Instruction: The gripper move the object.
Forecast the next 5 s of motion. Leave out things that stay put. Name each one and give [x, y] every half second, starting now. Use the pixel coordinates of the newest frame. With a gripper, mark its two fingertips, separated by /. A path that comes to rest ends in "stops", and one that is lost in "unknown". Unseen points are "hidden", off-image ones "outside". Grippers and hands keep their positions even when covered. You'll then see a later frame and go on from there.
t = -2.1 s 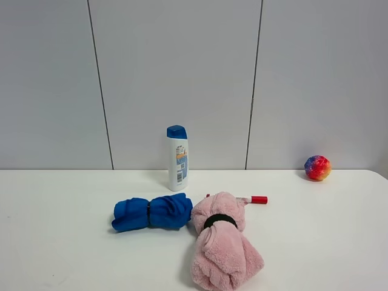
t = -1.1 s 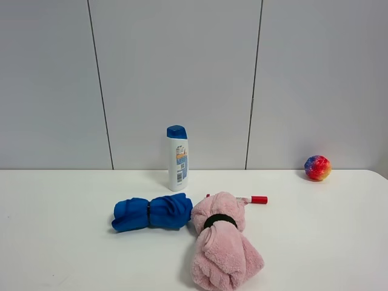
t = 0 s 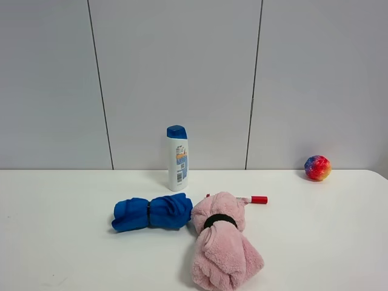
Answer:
black robot gripper: outside outside outside outside outside [192, 101]/[210, 98] [183, 141]/[196, 139] [172, 155]/[187, 152] [161, 161]/[181, 156] [156, 167]/[181, 159] [152, 168]/[181, 158]

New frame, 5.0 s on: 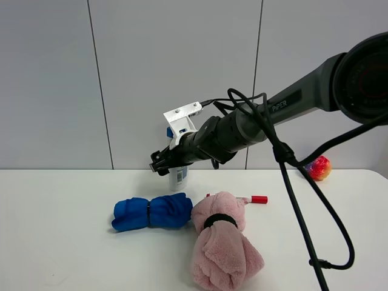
white shampoo bottle with blue cap: [178, 158] [178, 158] [177, 156] [176, 153] [160, 110] [122, 101] [72, 110] [49, 139] [48, 165] [45, 192] [47, 206]
black robot gripper: [152, 168]/[181, 158] [153, 167]/[176, 157] [153, 163]/[173, 154] [152, 158]/[171, 151] [136, 105]/[154, 101] [98, 101]/[117, 92] [40, 110]/[63, 99] [7, 144]/[38, 131] [4, 178]/[36, 162] [3, 206]/[34, 189] [5, 220]/[36, 202]

